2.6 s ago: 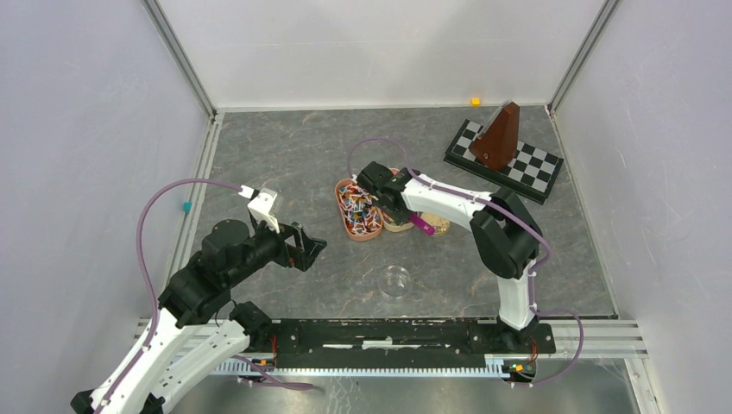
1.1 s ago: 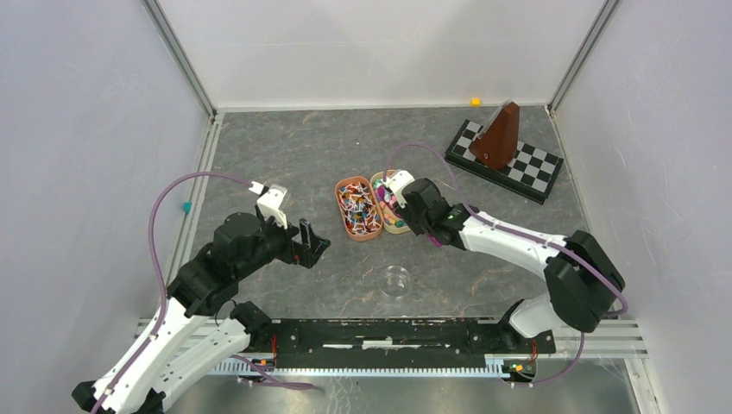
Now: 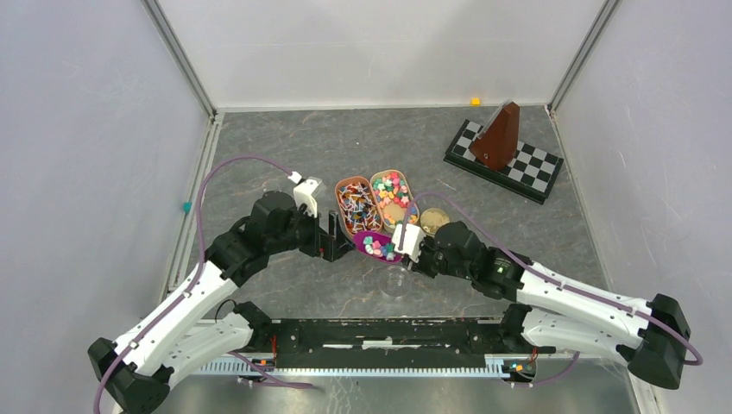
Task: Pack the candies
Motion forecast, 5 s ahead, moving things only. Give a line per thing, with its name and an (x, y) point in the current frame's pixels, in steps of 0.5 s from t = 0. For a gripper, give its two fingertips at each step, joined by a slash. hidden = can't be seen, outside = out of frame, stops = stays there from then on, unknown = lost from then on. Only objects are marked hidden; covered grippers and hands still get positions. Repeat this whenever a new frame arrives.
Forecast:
magenta scoop: (395, 254) (400, 257) (405, 260) (408, 262) (418, 270) (432, 283) (441, 289) (441, 290) (438, 288) (427, 263) (418, 231)
robot's left gripper: (328, 236)/(353, 246) (331, 239)/(356, 247) (334, 239)/(358, 248) (330, 240)/(354, 249) (313, 239)/(339, 248) (309, 239)/(334, 248) (308, 240)/(334, 249) stops
robot's right gripper: (402, 260)/(404, 251) (402, 263)/(404, 255) (405, 264)/(407, 255) (408, 267)/(411, 258) (422, 276)/(425, 268) (436, 289)/(439, 281) (443, 295)/(446, 287) (442, 294)/(446, 286) (439, 291)/(443, 283) (427, 259)/(432, 252) (424, 230)/(430, 223)

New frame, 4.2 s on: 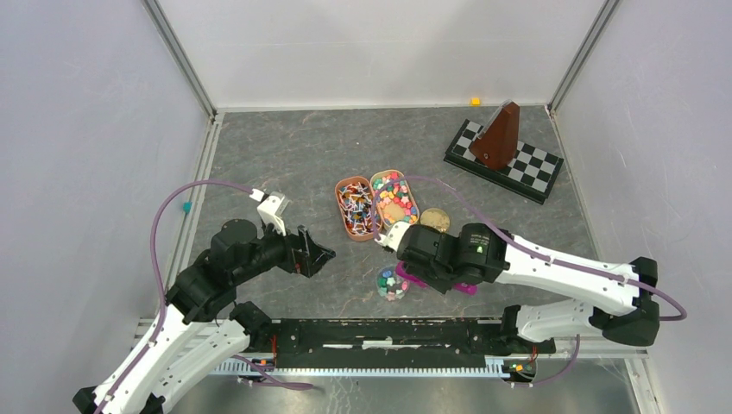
magenta scoop: (432, 280) (423, 248) (413, 217) (406, 208) (402, 204) (402, 206) (404, 210) (406, 214) (408, 218) (400, 229) (391, 249)
robot's right gripper: (433, 282)/(437, 274) (426, 240)/(432, 233) (421, 226)/(426, 219) (414, 217)/(418, 211) (402, 211)/(407, 205) (403, 210)/(408, 205) (403, 210)/(408, 206) (409, 218)/(415, 213) (416, 224)/(421, 219) (405, 235)/(409, 228) (396, 262)/(397, 253)

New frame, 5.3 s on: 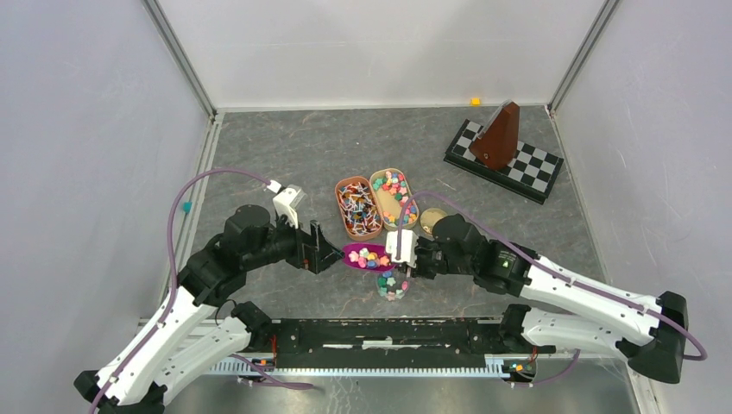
magenta scoop: (387, 260) (390, 261) (396, 262) (407, 265) (417, 269) (426, 272) (432, 276) (436, 281) (433, 279) (421, 272) (390, 262)
robot's right gripper: (395, 266)/(395, 257) (398, 266)/(398, 256) (399, 267)/(400, 257) (410, 266)/(412, 257) (428, 277)/(429, 268) (430, 277)/(432, 269) (434, 282)/(436, 274) (436, 287)/(439, 279) (436, 283)/(439, 276) (422, 276)/(425, 268) (394, 266)/(395, 258)

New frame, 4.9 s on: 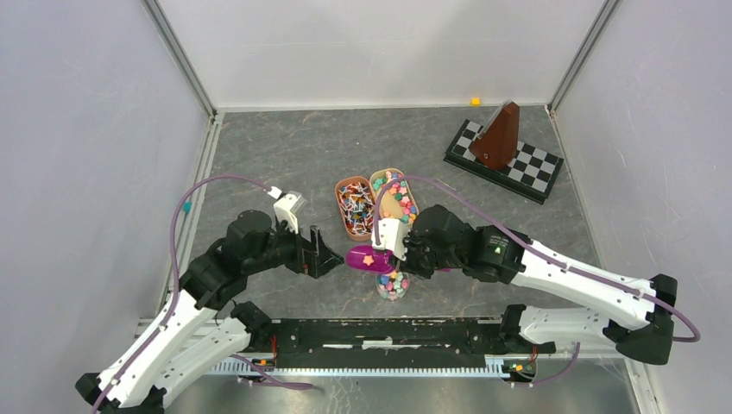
magenta scoop: (390, 262) (386, 262) (386, 262) (404, 269) (423, 280) (428, 282) (421, 272) (407, 248) (391, 227) (381, 222) (371, 217)
robot's left gripper: (318, 249)/(342, 259) (321, 249)/(345, 258) (325, 246)/(348, 257) (319, 245)/(342, 255) (316, 245)/(339, 255) (315, 245)/(338, 256) (315, 246)/(338, 257) (314, 245)/(337, 257) (311, 244)/(334, 256) (304, 241)/(328, 253) (303, 240)/(327, 252)
robot's right gripper: (396, 267)/(397, 258) (388, 266)/(388, 257) (391, 268)/(391, 258) (409, 275)/(411, 266) (426, 286)/(429, 278) (428, 286)/(431, 278) (427, 286)/(430, 278) (407, 255)/(412, 247) (391, 229)/(396, 222) (386, 224)/(390, 217) (379, 224)/(382, 218)

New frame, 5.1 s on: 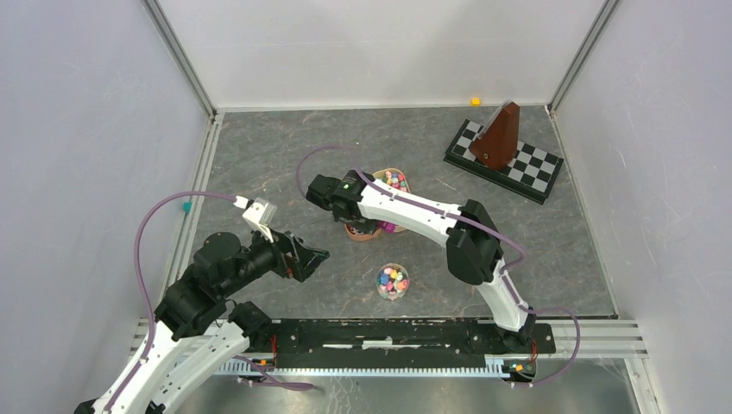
magenta scoop: (369, 216) (372, 217) (375, 219) (378, 218) (380, 220) (385, 231) (384, 255) (382, 266) (385, 268) (390, 272) (400, 272)
robot's left gripper: (303, 240)/(327, 251) (303, 240)/(327, 251) (303, 240)/(328, 251) (303, 240)/(327, 251) (304, 240)/(328, 249) (307, 240)/(332, 249) (316, 244)/(341, 254) (321, 247)/(344, 257) stops
robot's right gripper: (378, 224)/(382, 217) (375, 222)/(378, 216) (375, 221)/(378, 215) (379, 219)/(384, 213) (385, 223)/(390, 217) (393, 236)/(397, 229) (391, 261)/(393, 253) (389, 274)/(389, 265) (393, 275)/(394, 266) (398, 278)/(398, 269) (404, 277)/(405, 268)

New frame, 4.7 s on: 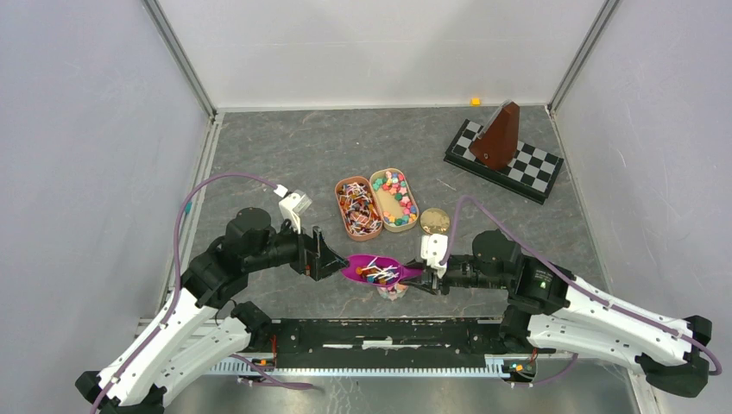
magenta scoop: (392, 273) (408, 276) (428, 286) (435, 287) (433, 281) (420, 264) (392, 235) (377, 220) stops
robot's left gripper: (326, 250)/(347, 261) (318, 246)/(341, 257) (315, 244)/(338, 255) (314, 245)/(337, 256) stops
robot's right gripper: (398, 279)/(399, 270) (411, 280)/(413, 271) (430, 291)/(433, 283) (434, 292)/(437, 285) (439, 290)/(443, 283) (423, 269)/(428, 262) (391, 234)/(396, 227) (381, 228)/(386, 222) (377, 225)/(382, 219) (371, 221)/(375, 215) (371, 221)/(376, 216)

